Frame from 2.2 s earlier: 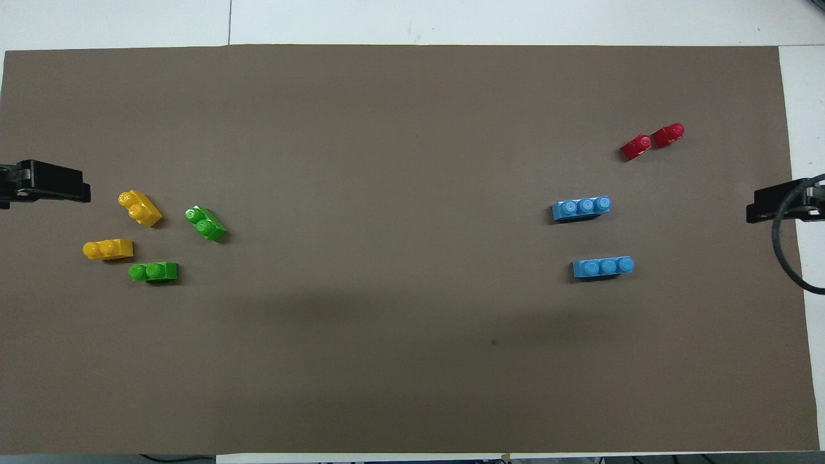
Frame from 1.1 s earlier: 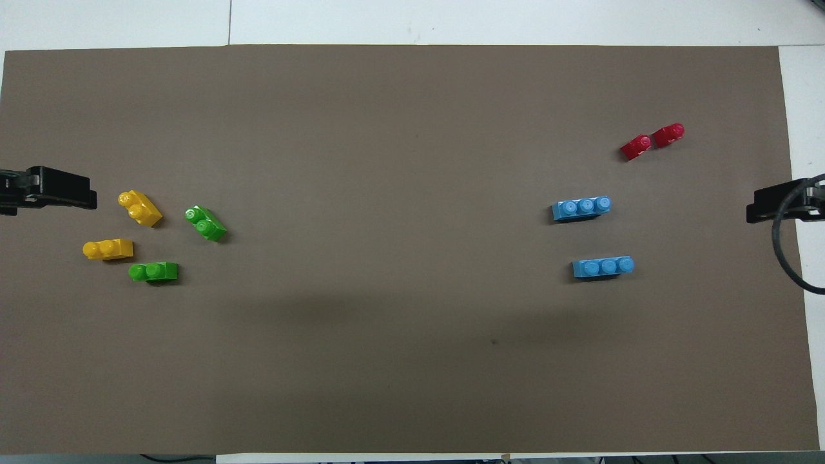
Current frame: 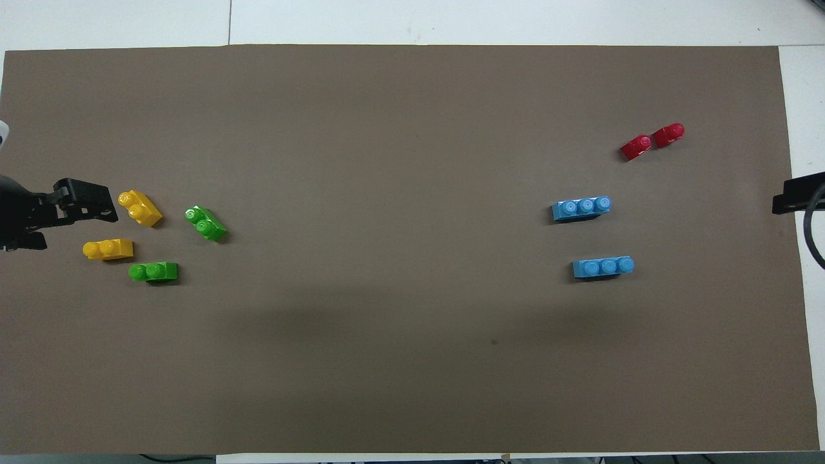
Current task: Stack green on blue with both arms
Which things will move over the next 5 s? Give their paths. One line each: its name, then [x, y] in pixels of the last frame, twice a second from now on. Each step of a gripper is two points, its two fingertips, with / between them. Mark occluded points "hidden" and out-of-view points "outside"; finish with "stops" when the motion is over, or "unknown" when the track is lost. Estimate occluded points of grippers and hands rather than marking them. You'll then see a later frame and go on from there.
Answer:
green brick: [205, 223] [205, 223] [205, 223] [205, 223] [205, 223] [205, 223] [205, 224] [203, 225] [196, 215] [210, 198] [253, 196]
robot's left gripper: [109, 212]/[42, 240] [147, 218]/[101, 262] [177, 212]/[143, 255] [198, 208]/[164, 246] [199, 207]/[169, 243] [209, 203]/[181, 238] [208, 202]/[184, 232] [203, 210]/[192, 222] [198, 204]/[186, 216] [204, 176]/[196, 194] [246, 184]/[246, 205]
robot's right gripper: outside/[782, 204] outside/[810, 187] [765, 247]/[734, 185] [708, 251]/[688, 194] [675, 236]/[660, 184] [654, 225]/[641, 176] [627, 216]/[618, 169] [620, 215]/[609, 170] [617, 222]/[605, 178] [604, 222]/[593, 178] [600, 223]/[589, 180]

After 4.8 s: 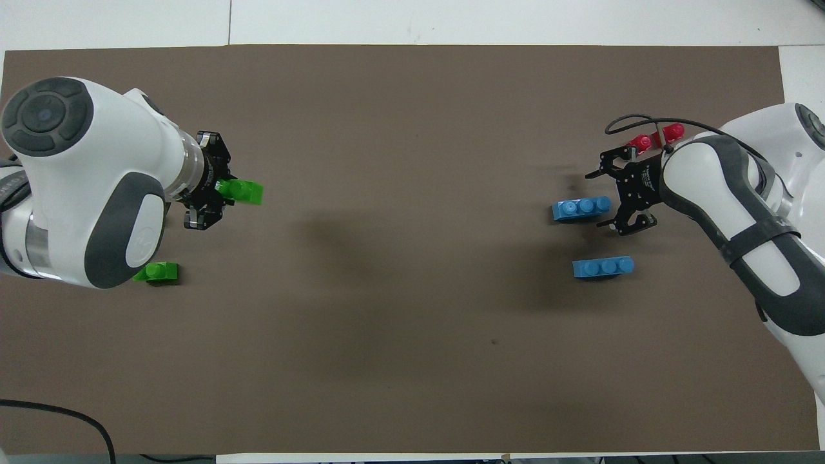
green brick: [239, 192] [275, 203] [293, 209] [294, 206] [292, 208] [303, 214] [334, 224] [352, 231] [368, 243] [374, 250] [375, 250]
long blue brick: [581, 208] [581, 208] [581, 209] [571, 209] [497, 208] [421, 220] [411, 237] [410, 242] [401, 246] stops
robot's left gripper: [230, 179]/[228, 199] [262, 193]/[263, 213] [277, 200]/[278, 221] [278, 196]/[279, 218] [273, 198]/[274, 220] [285, 203]/[286, 224] [325, 217]/[327, 238] [337, 221]/[338, 241] [355, 232]/[356, 252] [361, 239]/[361, 258] [364, 243]/[365, 261]
robot's right gripper: [599, 223]/[588, 179] [599, 223]/[589, 183] [591, 216]/[586, 198] [579, 215]/[575, 199] [507, 212]/[505, 193] [422, 234]/[423, 215] [415, 249]/[415, 231] [417, 251]/[417, 234] [406, 256]/[406, 239] stops

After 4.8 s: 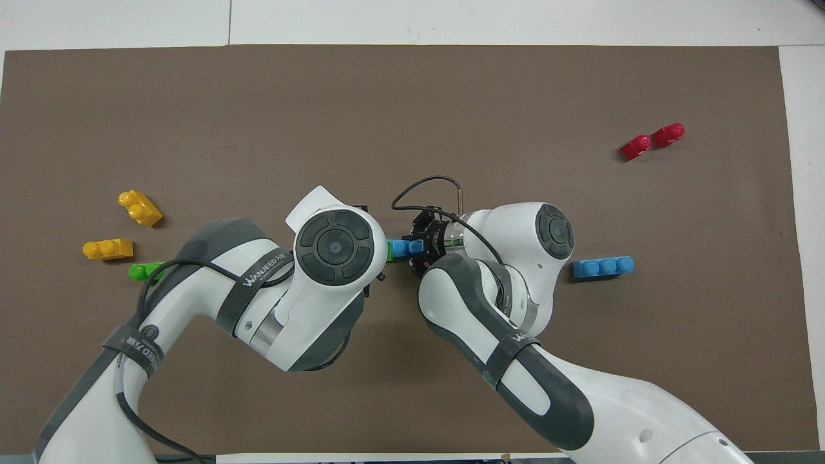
robot's left gripper: [362, 240]/[362, 259] [370, 245]/[371, 263] [375, 243]/[376, 260] [377, 238]/[378, 255] [377, 234]/[378, 251] [375, 227]/[375, 260] [350, 203]/[350, 253] [301, 193]/[294, 249] [189, 177]/[155, 230] [111, 193]/[49, 220] [91, 199]/[22, 219]
robot's right gripper: [405, 256]/[406, 240] [405, 256]/[406, 240] [405, 255]/[405, 238] [405, 255]/[405, 238] [405, 255]/[405, 238] [405, 255]/[406, 238] [407, 266]/[408, 229] [427, 257]/[428, 214] [516, 222]/[506, 169] [615, 193]/[584, 145] [718, 205]/[658, 177]

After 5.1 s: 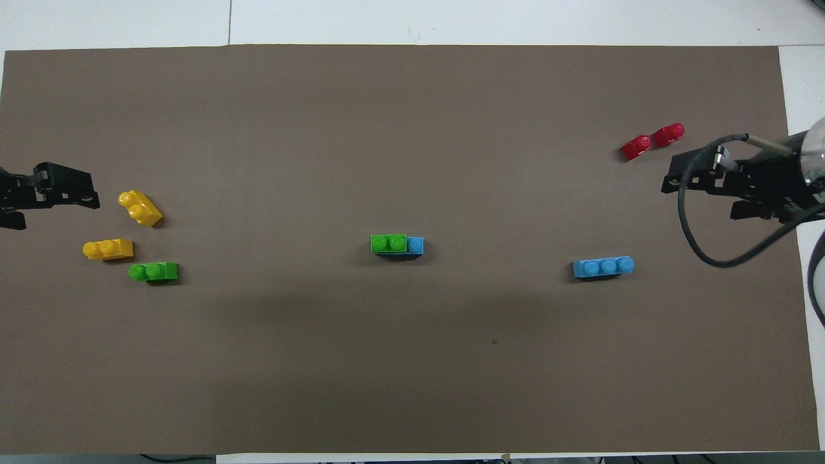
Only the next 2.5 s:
robot's right gripper: [729, 208]/[666, 184] [771, 225]/[699, 215] [788, 223]/[710, 216] [792, 226]/[715, 217] stops

